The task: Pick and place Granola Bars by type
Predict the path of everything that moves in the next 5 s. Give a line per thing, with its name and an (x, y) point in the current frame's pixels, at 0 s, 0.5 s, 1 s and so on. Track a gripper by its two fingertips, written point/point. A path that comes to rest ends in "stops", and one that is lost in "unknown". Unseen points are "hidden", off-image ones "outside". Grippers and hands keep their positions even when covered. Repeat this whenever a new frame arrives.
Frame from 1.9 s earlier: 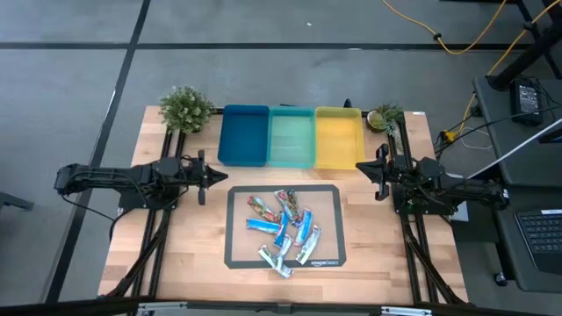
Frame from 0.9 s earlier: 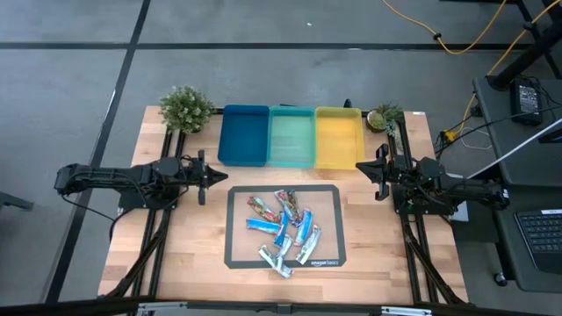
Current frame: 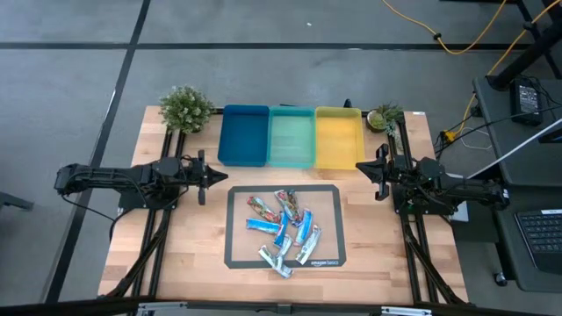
red patterned granola bar: (263, 209) (263, 209) (263, 209) (263, 209) (263, 209) (263, 209) (263, 209) (263, 209) (264, 209) (274, 194) (278, 162)
robot's left gripper: (229, 177)/(229, 177) (228, 165)/(228, 166) (222, 149)/(222, 150) (246, 156)/(246, 156) (261, 183)/(260, 187) (261, 194)/(256, 206) (268, 205)/(261, 216) (269, 208)/(262, 218) (266, 209)/(265, 211) (276, 194)/(276, 195) (283, 161)/(283, 162)
robot's right gripper: (356, 165)/(356, 164) (366, 156)/(366, 155) (374, 150)/(374, 150) (380, 147)/(380, 145) (366, 154)/(366, 144) (364, 156)/(365, 145) stops

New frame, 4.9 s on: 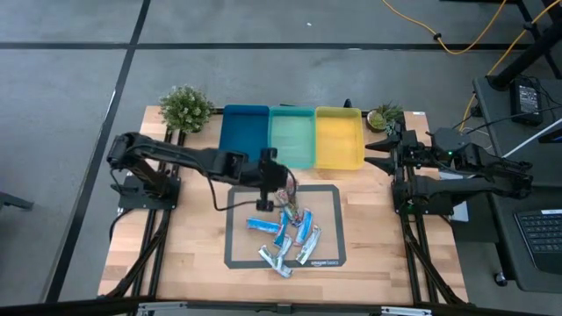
red patterned granola bar: (282, 182) (264, 131) (248, 107) (243, 111) (244, 128) (247, 134) (246, 139) (246, 140) (246, 141) (246, 141) hidden
robot's left gripper: (286, 180)/(286, 180) (262, 122)/(262, 122) (248, 106)/(249, 106) (246, 111)/(247, 112) (248, 129)/(248, 129) (252, 138)/(252, 138) (249, 139)/(249, 140) (248, 140)/(249, 141) (248, 136)/(250, 140) (255, 132)/(257, 137) (259, 165)/(258, 169)

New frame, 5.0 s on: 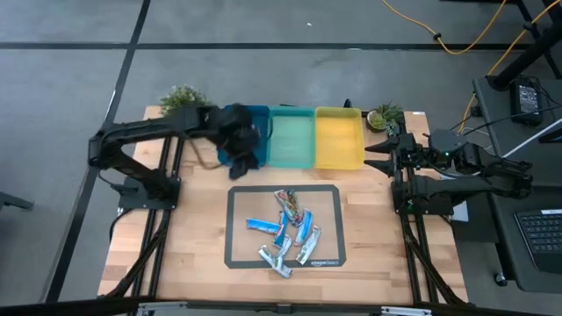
blue granola bar: (263, 226) (263, 226) (263, 226) (263, 226) (263, 226) (263, 226) (263, 226) (263, 224) (263, 208) (264, 171) (255, 140)
robot's left gripper: (259, 165)/(258, 169) (252, 201)/(250, 207) (256, 211)/(253, 220) (260, 218)/(255, 231) (268, 220)/(263, 233) (270, 218)/(268, 230) (267, 223)/(264, 235) (266, 225)/(266, 230) (271, 213)/(271, 214) (272, 177)/(272, 179) (262, 143)/(262, 144)

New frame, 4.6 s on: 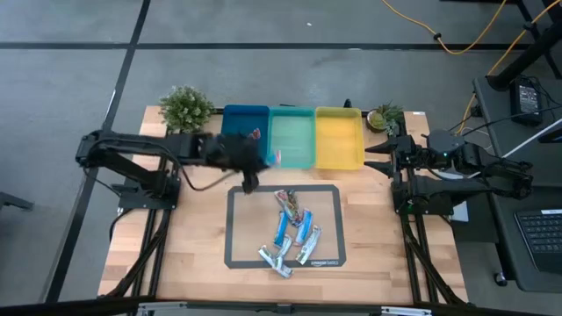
blue granola bar: (263, 161) (253, 135) (243, 126) (246, 132) (247, 142) (248, 146) (249, 148) (251, 150) (251, 150) (251, 150) hidden
robot's left gripper: (269, 165)/(270, 166) (258, 136)/(259, 137) (248, 124)/(249, 125) (250, 134)/(250, 135) (249, 144)/(250, 145) (250, 146)/(251, 147) (249, 145)/(251, 148) (256, 154)/(259, 158) (273, 154)/(274, 159) (295, 160)/(294, 167) (293, 176)/(291, 185)

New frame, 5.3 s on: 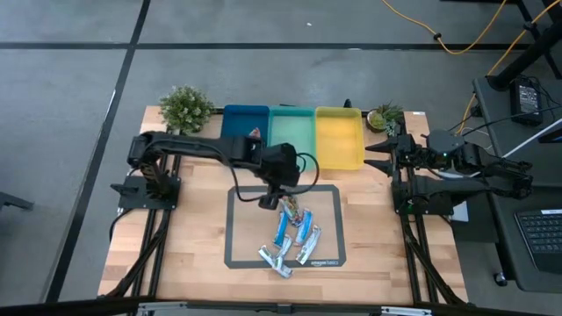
red patterned granola bar: (286, 205) (286, 205) (286, 205) (286, 205) (285, 205) (285, 204) (285, 190) (285, 176) (281, 154) (271, 124) (258, 108)
robot's left gripper: (293, 186)/(290, 196) (283, 194)/(280, 203) (286, 197)/(280, 206) (290, 192)/(284, 202) (281, 197)/(276, 207) (281, 198)/(279, 203) (279, 191)/(279, 192) (284, 174)/(284, 175) (280, 152)/(280, 152) (269, 123)/(270, 123) (254, 106)/(254, 106)

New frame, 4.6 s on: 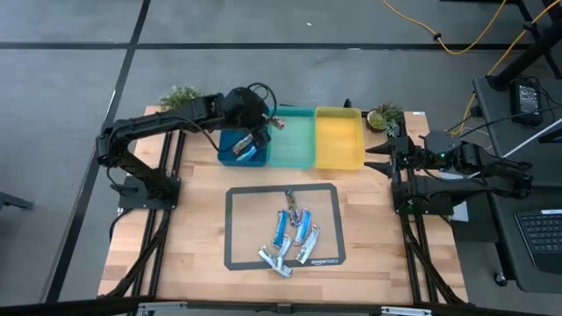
red patterned granola bar: (269, 118) (256, 105) (246, 101) (247, 112) (247, 119) (245, 124) stops
robot's left gripper: (268, 121)/(268, 121) (250, 103)/(251, 104) (239, 101)/(239, 102) (242, 112)/(242, 113) (241, 119)/(242, 119) (240, 124)/(240, 124) (238, 124)/(242, 129) (253, 123)/(257, 130) (270, 161)/(270, 168) (281, 179)/(277, 188) (279, 187)/(279, 188)
robot's right gripper: (364, 164)/(365, 152) (364, 164)/(365, 152) (364, 164)/(365, 152) (364, 164)/(365, 152) (364, 164)/(365, 152) (364, 164)/(365, 152) (364, 164)/(365, 152) (364, 164)/(365, 152) (364, 164)/(365, 152) (364, 164)/(365, 152) (349, 177)/(348, 165)

